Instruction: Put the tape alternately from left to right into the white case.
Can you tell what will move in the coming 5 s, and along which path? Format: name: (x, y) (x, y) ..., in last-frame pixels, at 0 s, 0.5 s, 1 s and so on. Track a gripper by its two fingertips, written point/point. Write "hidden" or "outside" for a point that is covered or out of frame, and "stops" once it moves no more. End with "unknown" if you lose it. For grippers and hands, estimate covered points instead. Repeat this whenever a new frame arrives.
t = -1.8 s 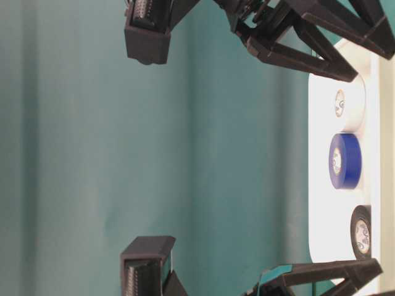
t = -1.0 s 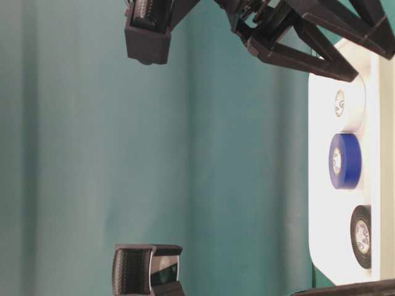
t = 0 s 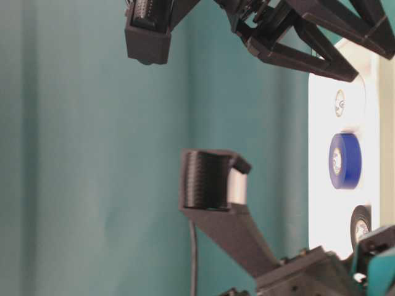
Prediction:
yellow tape roll: hidden hidden hidden hidden hidden hidden (387, 189) (355, 165) (332, 152) (322, 154) (368, 158)
robot's left gripper: outside outside outside outside outside outside (377, 185)/(384, 182) (324, 166)/(329, 160) (315, 161)/(318, 154) (306, 163)/(309, 156) (313, 176)/(325, 150)
robot's right gripper: (391, 54)/(347, 77) (391, 54)/(347, 77) outside/(352, 76) stops

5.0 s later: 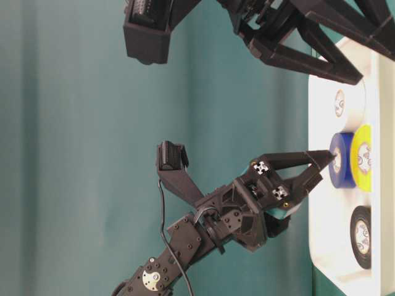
robot's left gripper: (313, 176)/(324, 150) (319, 180)/(332, 155) (316, 189)/(330, 170) (324, 206)/(346, 201) (347, 241)/(379, 257) (350, 243)/(383, 260) (352, 244)/(386, 262) (353, 245)/(387, 263) (354, 246)/(388, 265) (356, 248)/(391, 267) (356, 248)/(391, 268)
robot's right gripper: outside/(352, 80) outside/(352, 80) outside/(352, 80) outside/(352, 80) outside/(352, 80) outside/(358, 77) outside outside outside outside outside

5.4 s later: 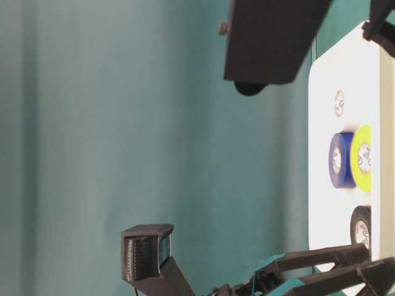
red tape roll: hidden hidden hidden hidden hidden (308, 207) (304, 211) (308, 211) (339, 223) (345, 226) (345, 226)
robot's left gripper: (356, 248)/(391, 267) (357, 249)/(392, 269) (358, 249)/(394, 271) (363, 253)/outside (366, 255)/outside (366, 255)/outside (367, 255)/outside (369, 258)/outside stops
robot's right gripper: outside outside outside (370, 160)/(366, 159) (318, 188)/(315, 186) (294, 208)/(292, 205) (292, 211)/(291, 208) (293, 213)/(290, 207) (303, 230)/(286, 201) (316, 231)/(296, 203) (355, 207)/(321, 192)

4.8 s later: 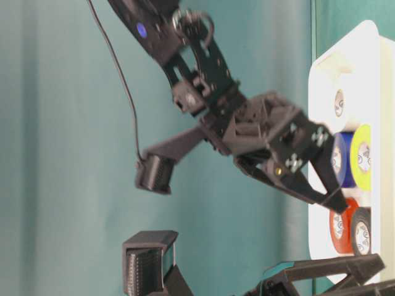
green tape roll: hidden hidden hidden hidden hidden hidden hidden hidden hidden (323, 291) (318, 237)
robot's left gripper: (370, 258)/outside (370, 258)/outside (370, 259)/outside outside outside outside outside outside outside outside (315, 256)/(320, 256)
robot's right gripper: (338, 221)/(310, 199) outside/(348, 175) outside/(367, 161) outside/(369, 159) outside/(369, 159) outside/(369, 158) outside/(372, 156) stops

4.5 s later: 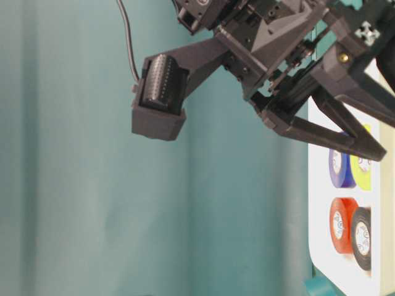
green tape roll: (323, 294) (318, 240) (314, 186) (330, 152) (347, 118) (361, 96) (372, 93) stops
robot's left gripper: outside (314, 259)/(320, 260) (315, 182)/(322, 181) (304, 119)/(310, 116) (307, 110)/(314, 106) (304, 120)/(332, 105) (297, 149)/(325, 140) (308, 201)/(341, 211) (328, 262)/outside (344, 285)/outside (341, 282)/outside
robot's right gripper: outside/(373, 155) outside/(373, 155) outside/(374, 155) outside/(374, 155) outside/(374, 155) outside/(374, 154) outside/(376, 153) outside/(375, 153) outside/(375, 153) outside/(375, 154) outside/(381, 150)

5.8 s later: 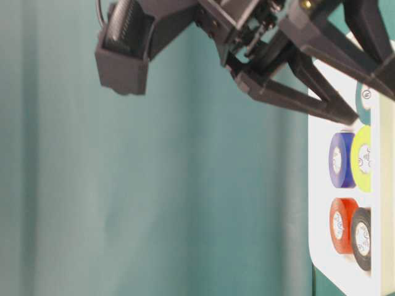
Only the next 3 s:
robot's right gripper: outside/(347, 121) (369, 72)/(324, 102) (345, 34)/(307, 71) (327, 1)/(298, 43) outside/(278, 28) outside outside

